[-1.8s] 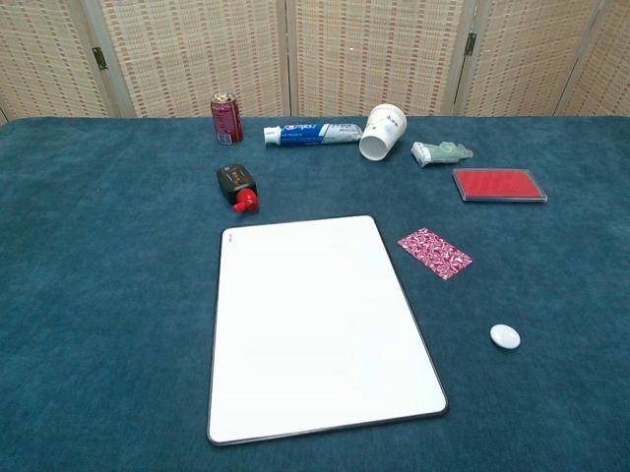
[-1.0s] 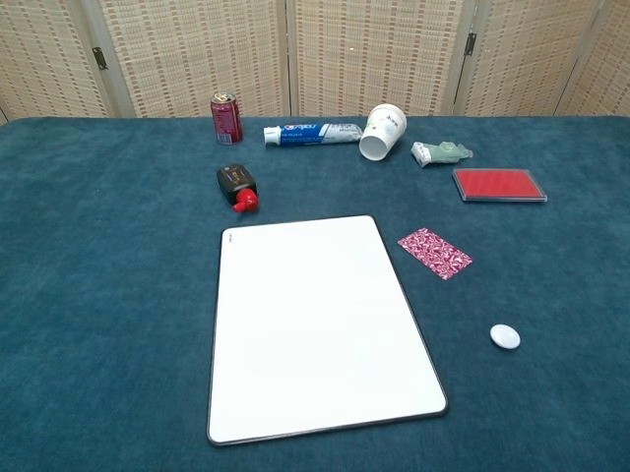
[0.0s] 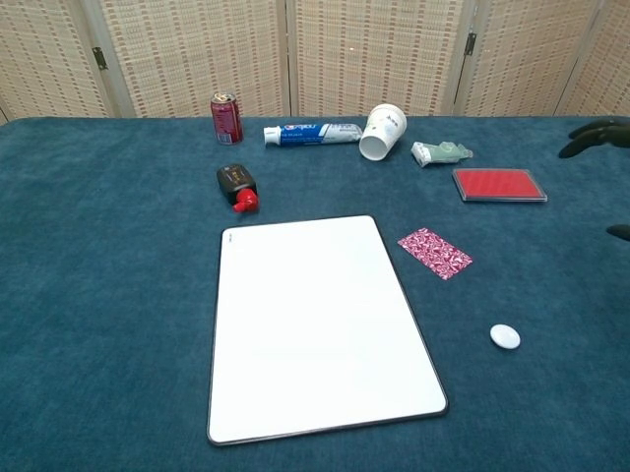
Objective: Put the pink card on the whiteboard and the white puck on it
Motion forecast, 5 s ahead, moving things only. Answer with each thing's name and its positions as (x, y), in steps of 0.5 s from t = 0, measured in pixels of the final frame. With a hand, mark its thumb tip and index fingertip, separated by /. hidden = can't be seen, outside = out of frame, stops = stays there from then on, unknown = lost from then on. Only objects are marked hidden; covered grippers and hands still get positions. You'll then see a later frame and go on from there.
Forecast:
pink patterned card: (435, 254) (435, 254) (435, 254) (435, 254) (436, 252) (442, 250) (442, 250) (442, 250) (449, 247) (455, 244) (455, 244)
silver and black robot hand: (608, 230)/(561, 155) (506, 255)/(467, 168) (462, 266)/(426, 184) (441, 272)/(407, 193) (437, 273)/(405, 196) (469, 265)/(434, 188) (460, 258)/(426, 180) (443, 268)/(411, 193) (467, 259)/(436, 191) (487, 254)/(460, 198) (481, 260)/(462, 218)

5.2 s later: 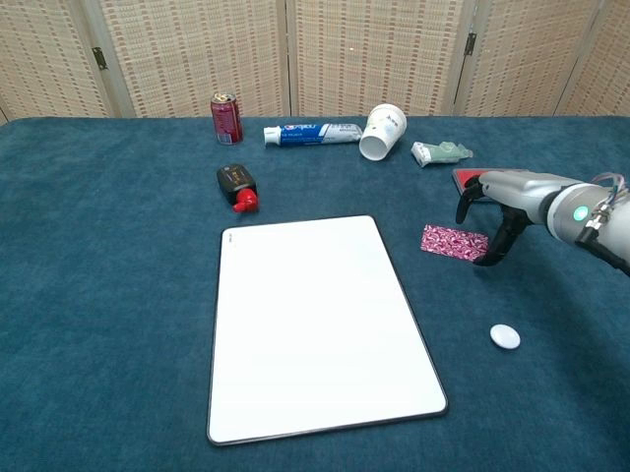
pink patterned card: (455, 244) (455, 244) (452, 251) (451, 254) (452, 255) (453, 254) (412, 252) (344, 282) (345, 291) stops
silver and black robot hand: (475, 262)/(459, 221) (465, 263)/(449, 227) (469, 267)/(450, 230) (468, 272)/(449, 233) (467, 272)/(452, 239) (468, 270)/(454, 238) (432, 268)/(412, 233) (364, 299)/(343, 260) (412, 295)/(373, 233) (519, 335)/(474, 283) (523, 361)/(483, 316)

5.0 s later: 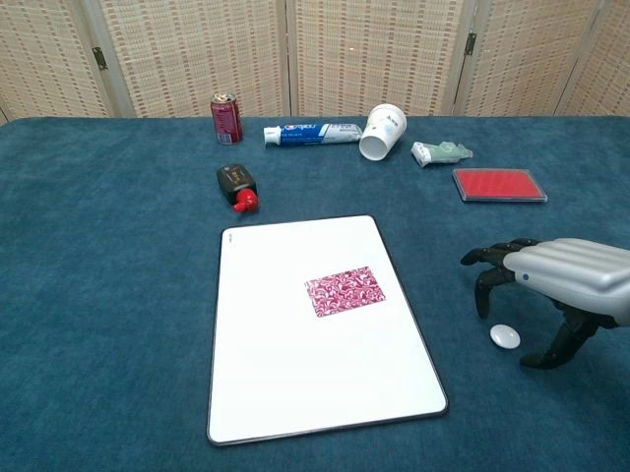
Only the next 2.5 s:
white round puck: (505, 336) (504, 335) (502, 330) (441, 292) (361, 285) (350, 287)
silver and black robot hand: (523, 361)/(483, 316) (514, 349)/(486, 319) (510, 343)/(489, 319) (448, 305)/(430, 284) (373, 291)/(352, 260) (379, 273)/(339, 201)

